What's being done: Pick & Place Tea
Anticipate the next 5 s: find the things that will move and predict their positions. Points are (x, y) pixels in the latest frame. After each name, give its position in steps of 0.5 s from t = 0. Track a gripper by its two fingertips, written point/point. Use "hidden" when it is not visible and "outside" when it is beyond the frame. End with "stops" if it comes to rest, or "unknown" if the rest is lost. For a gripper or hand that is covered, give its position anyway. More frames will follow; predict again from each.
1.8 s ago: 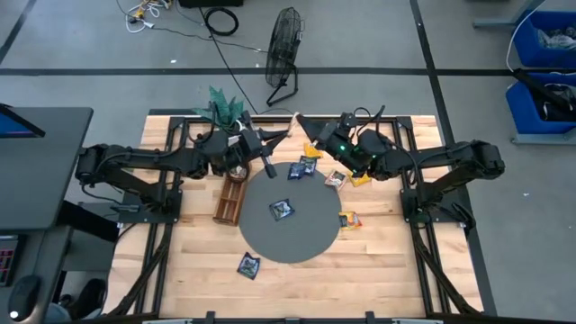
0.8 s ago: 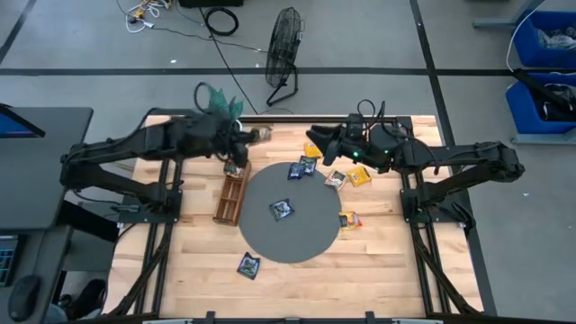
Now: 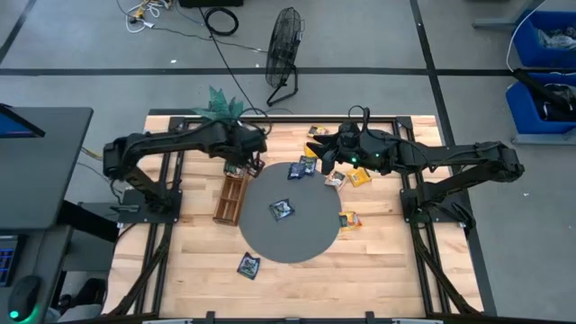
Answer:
pink tea packet: (251, 166) hidden hidden hidden hidden hidden (237, 167) stops
robot's left gripper: (242, 160)/(242, 160) (238, 168)/(238, 168) (240, 171)/(240, 171) (237, 169)/(237, 169) (236, 168)/(237, 168) (235, 166)/(242, 168) (234, 139)/(244, 143) stops
robot's right gripper: (307, 143)/(314, 137) (307, 144)/(314, 137) (307, 143)/(314, 137) (307, 143)/(314, 137) (307, 143)/(314, 137) (307, 144)/(314, 137) (319, 150)/(326, 143) (333, 172)/(339, 163) (333, 187)/(340, 180) stops

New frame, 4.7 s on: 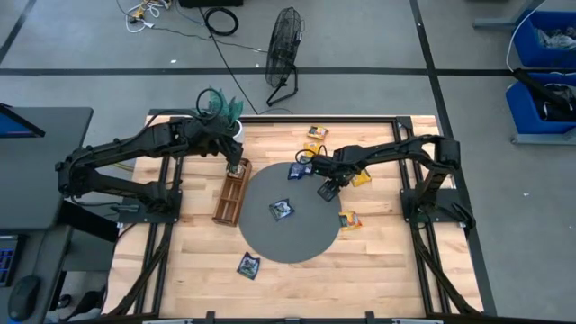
pink tea packet: hidden hidden hidden hidden hidden (287, 184) (284, 181) (282, 183) (281, 181) (277, 179) (261, 175)
robot's left gripper: (233, 139)/(242, 145) (233, 139)/(242, 145) (233, 139)/(242, 145) (236, 140)/(244, 145) (249, 147)/(256, 151) (264, 171)/(269, 173) (279, 175)/(284, 176) (281, 175)/(285, 175) (283, 172)/(283, 172) (281, 168)/(281, 168) (248, 156)/(248, 156)
robot's right gripper: (333, 189)/(340, 182) (333, 189)/(337, 184) (337, 183)/(337, 182) (321, 177)/(321, 176) (301, 189)/(300, 188) (292, 183)/(292, 182) (290, 183)/(290, 182) (289, 183)/(288, 183) (290, 183)/(289, 182) (299, 192)/(298, 182) (309, 173)/(310, 172)

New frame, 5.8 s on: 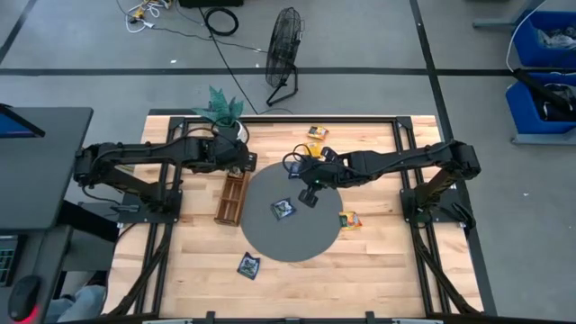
robot's left gripper: (240, 153)/(240, 153) (243, 161)/(243, 161) (237, 163)/(237, 163) (236, 164)/(236, 165) (239, 167)/(240, 167) (237, 166)/(243, 167) (241, 156)/(250, 159) (243, 147)/(251, 152) stops
robot's right gripper: (304, 176)/(304, 176) (302, 176)/(302, 176) (301, 176)/(301, 176) (300, 175)/(300, 175) (299, 175)/(299, 175) (299, 176)/(299, 176) (304, 167)/(306, 164) (345, 183)/(348, 175) (352, 216)/(360, 212) (351, 221)/(359, 219) (355, 219)/(356, 219)

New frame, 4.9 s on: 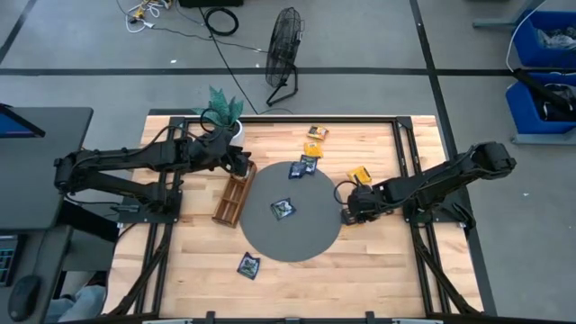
yellow tea packet: (350, 220) (338, 200) (320, 173) (309, 160) (308, 163) (308, 163) (307, 165) (300, 166) (282, 167) (257, 171) (231, 175)
robot's left gripper: (243, 149)/(251, 154) (243, 149)/(251, 153) (260, 149)/(266, 153) (278, 156)/(283, 159) (292, 158)/(296, 160) (302, 160)/(306, 163) (300, 163)/(304, 164) (300, 170)/(300, 170) (279, 162)/(279, 162) (240, 169)/(240, 169) (222, 171)/(222, 171)
robot's right gripper: (356, 220)/(359, 219) (346, 209)/(346, 209) (326, 177)/(326, 177) (313, 163)/(313, 163) (313, 167)/(313, 167) (312, 167)/(312, 167) (312, 169)/(312, 169) (312, 173)/(314, 171) (316, 174)/(317, 170) (311, 172)/(311, 172) (309, 172)/(309, 172)

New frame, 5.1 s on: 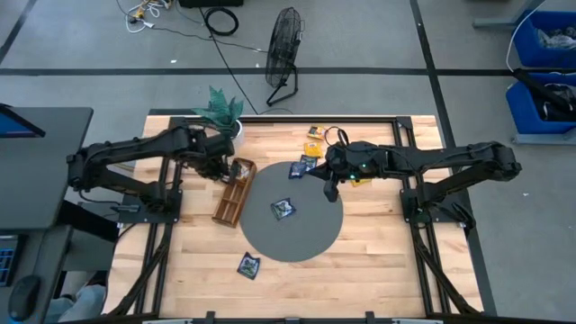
yellow tea packet: (226, 176) (229, 186) (229, 188) stops
robot's left gripper: (219, 176)/(219, 176) (225, 187)/(225, 187) (226, 188)/(226, 188) (227, 189)/(227, 189) (228, 188)/(231, 189) (229, 184)/(235, 186) (237, 174)/(243, 177) (254, 152)/(259, 156) stops
robot's right gripper: (309, 172)/(309, 172) (308, 174)/(308, 174) (309, 173)/(309, 173) (309, 169)/(309, 169) (310, 170)/(310, 170) (310, 171)/(310, 171) (334, 169)/(334, 169) (360, 176)/(368, 171) (354, 178)/(362, 175) (352, 185)/(360, 180) (352, 181)/(353, 180)

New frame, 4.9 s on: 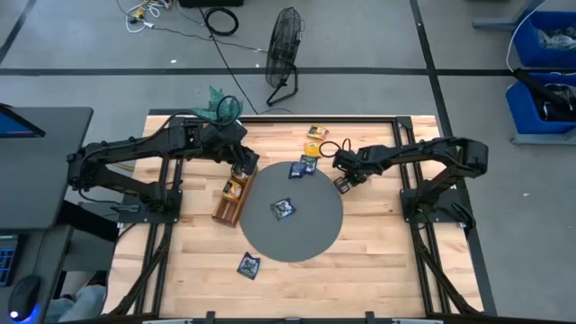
yellow tea packet: hidden (333, 160) (329, 154) (324, 147) (319, 139) (320, 138) (318, 138) (315, 138) (290, 145) (261, 154) (234, 188)
robot's left gripper: (254, 153)/(259, 157) (252, 148)/(258, 153) (261, 143)/(266, 147) (281, 135)/(283, 139) (293, 133)/(293, 134) (306, 133)/(304, 133) (308, 137)/(306, 138) (309, 141)/(308, 141) (303, 137)/(303, 137) (257, 153)/(257, 153) (230, 177)/(230, 177)
robot's right gripper: (353, 181)/(353, 181) (340, 173)/(340, 172) (322, 150)/(322, 150) (333, 149)/(333, 149) (324, 147)/(324, 147) (324, 147)/(324, 147) (321, 149)/(321, 149) (318, 147)/(318, 147) (327, 150)/(322, 147) (318, 156)/(315, 153) (314, 157)/(312, 154)

